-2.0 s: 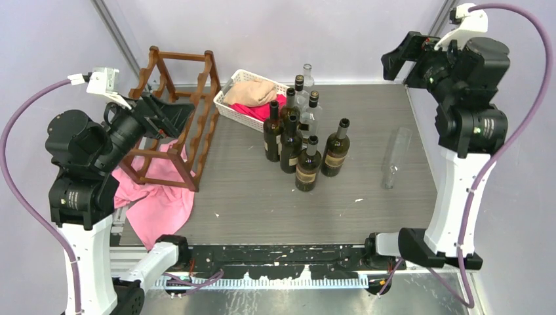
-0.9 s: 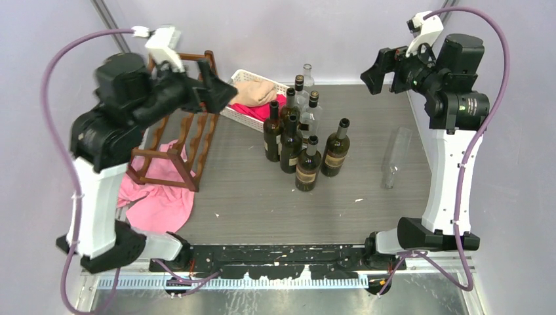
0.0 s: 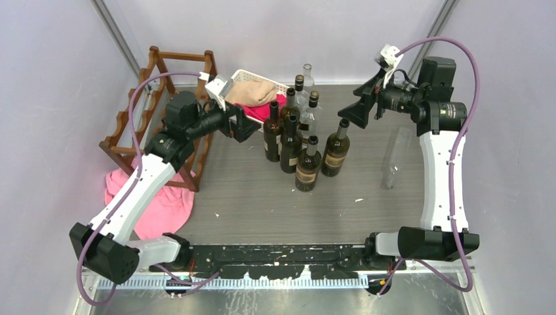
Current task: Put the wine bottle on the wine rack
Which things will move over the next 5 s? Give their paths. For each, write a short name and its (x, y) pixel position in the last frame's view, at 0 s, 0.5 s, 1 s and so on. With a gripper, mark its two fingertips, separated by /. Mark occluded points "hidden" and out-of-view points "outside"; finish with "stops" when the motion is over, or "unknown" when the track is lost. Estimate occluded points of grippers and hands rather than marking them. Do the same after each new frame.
robot's left gripper: (241, 110)/(260, 123) (221, 50)/(235, 43) (195, 32)/(200, 6) (186, 32)/(188, 6) (190, 53)/(201, 36) (201, 95)/(225, 96) (192, 93)/(213, 97) (186, 94)/(202, 98) (192, 103)/(200, 105) (187, 99)/(202, 102) (201, 95)/(218, 95)
robot's right gripper: (339, 112)/(353, 92) (338, 110)/(353, 91) (341, 102)/(359, 86) (340, 103)/(358, 88) (336, 94)/(354, 79) (300, 127)/(313, 105) (294, 124)/(308, 103) (310, 96)/(329, 86) (314, 89)/(333, 83) (315, 107)/(330, 93) (310, 152)/(316, 127)

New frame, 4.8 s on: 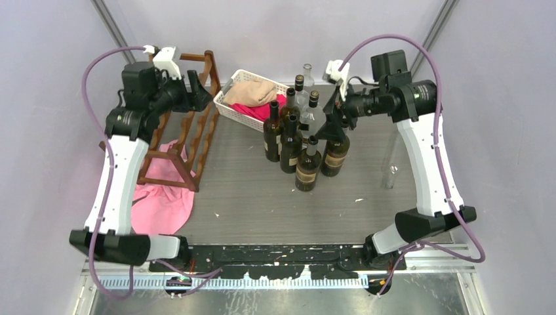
dark wine bottle with tan label: (308, 166) (308, 166) (308, 166) (303, 174) (296, 179) (291, 178) (288, 174) stops
robot's left gripper: (192, 95)/(212, 96) (214, 106)/(227, 104) (228, 113)/(240, 114) (260, 140)/(270, 150) (262, 147)/(276, 161) (258, 152)/(275, 163) (257, 153)/(272, 167) (261, 158)/(272, 176) (266, 162)/(275, 180) (274, 164)/(281, 186) (280, 166)/(286, 188)
robot's right gripper: (315, 136)/(322, 112) (306, 154)/(315, 133) (308, 151)/(312, 143) (309, 154)/(314, 147) (312, 150)/(317, 147) (314, 149)/(319, 148) (314, 146)/(319, 146) (317, 142)/(321, 143) stops

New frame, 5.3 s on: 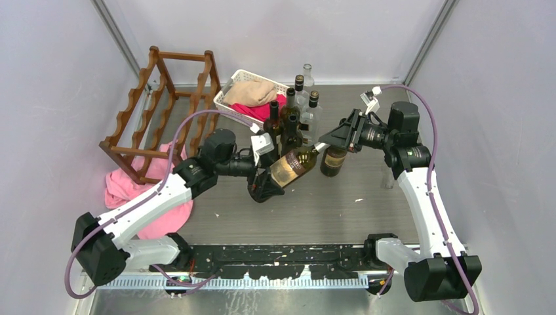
dark wine bottle with tan label: (287, 170) (288, 170) (290, 178) (292, 188) (294, 194) (294, 193) (295, 194) (295, 195) (296, 197) (297, 200) (288, 194)
robot's left gripper: (279, 169)/(285, 192) (278, 179)/(282, 195) (276, 187)/(279, 203) (274, 195)/(275, 212) (279, 199)/(279, 216) (280, 199)/(280, 216) (280, 199)/(280, 216) (280, 199)/(280, 216) (280, 190)/(280, 215) (259, 151)/(270, 176) (196, 103)/(219, 111)
robot's right gripper: (321, 138)/(324, 141) (321, 139)/(324, 141) (323, 156)/(335, 152) (331, 173)/(337, 148) (321, 202)/(315, 172) (317, 202)/(311, 174) (314, 204)/(307, 175) (314, 203)/(308, 179) (316, 209)/(312, 185) (315, 212)/(315, 188) (303, 205)/(305, 182)

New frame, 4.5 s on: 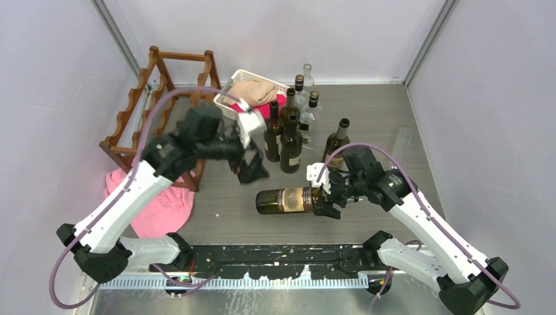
dark wine bottle with tan label: (297, 200) (289, 194) (283, 190) (283, 189) (276, 188) (258, 183) (236, 175) (229, 178) (222, 183) (211, 180) (199, 179)
wooden wine rack: (165, 121) (165, 121) (165, 121) (165, 121) (165, 124) (164, 129) stops
robot's left gripper: (258, 149)/(270, 174) (195, 103)/(218, 111) (183, 105)/(196, 108) (192, 109)/(197, 110) (193, 111)/(197, 113) (191, 117)/(195, 119) (183, 117)/(197, 122) (173, 114)/(196, 119) (179, 122)/(198, 126) (186, 128)/(200, 131) (187, 128)/(200, 131)
robot's right gripper: (315, 212)/(315, 188) (303, 205)/(305, 182) (299, 204)/(301, 181) (299, 203)/(302, 181) (293, 199)/(296, 178) (269, 198)/(273, 176) (247, 189)/(254, 169) (240, 192)/(247, 173) (235, 197)/(243, 178) (224, 194)/(231, 175) (212, 192)/(218, 174)

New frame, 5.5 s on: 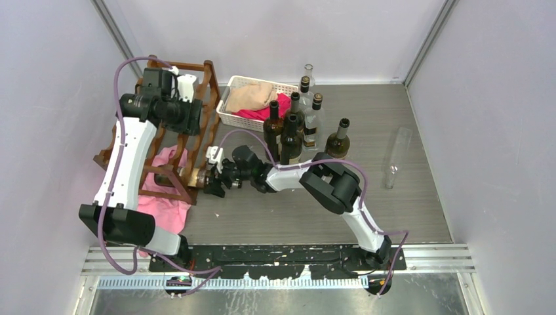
dark wine bottle with tan label: (191, 178) (182, 176) (176, 177) (173, 178) (171, 180) (170, 180) (170, 180) (169, 179) stops
robot's left gripper: (185, 128)/(200, 132) (180, 125)/(196, 128) (173, 125)/(191, 128) (169, 125)/(189, 128) (170, 125)/(190, 128) (175, 126)/(194, 127) (174, 134)/(193, 135) (173, 135)/(192, 136) (173, 135)/(192, 136) stops
robot's right gripper: (204, 191)/(209, 173) (197, 188)/(202, 169) (191, 188)/(194, 170) (190, 190)/(194, 169) (198, 185)/(203, 162) (216, 187)/(218, 171) (217, 186)/(217, 177) (220, 189)/(221, 181) (216, 187)/(216, 179) stops

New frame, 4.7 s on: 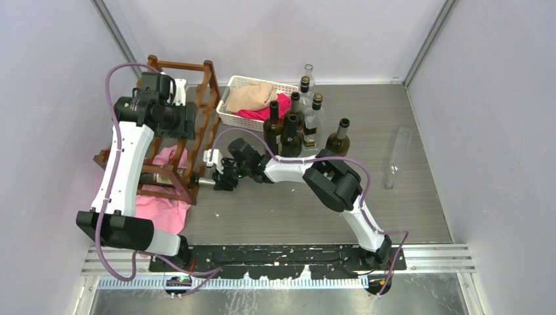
robot's left gripper: (176, 136)/(194, 137) (177, 136)/(195, 137) (173, 133)/(197, 133) (163, 106)/(192, 98) (145, 91)/(158, 61) (146, 92)/(154, 61) (166, 110)/(187, 94) (180, 109)/(202, 102) (191, 106)/(211, 101) (194, 101)/(213, 97) (195, 99)/(213, 95)
robot's right gripper: (215, 190)/(216, 182) (212, 190)/(213, 183) (208, 194)/(211, 176) (220, 198)/(218, 174) (245, 200)/(239, 171) (248, 193)/(246, 162) (262, 173)/(265, 138) (297, 128)/(315, 97) (310, 119)/(331, 93) (308, 128)/(327, 104) (305, 139)/(322, 114)

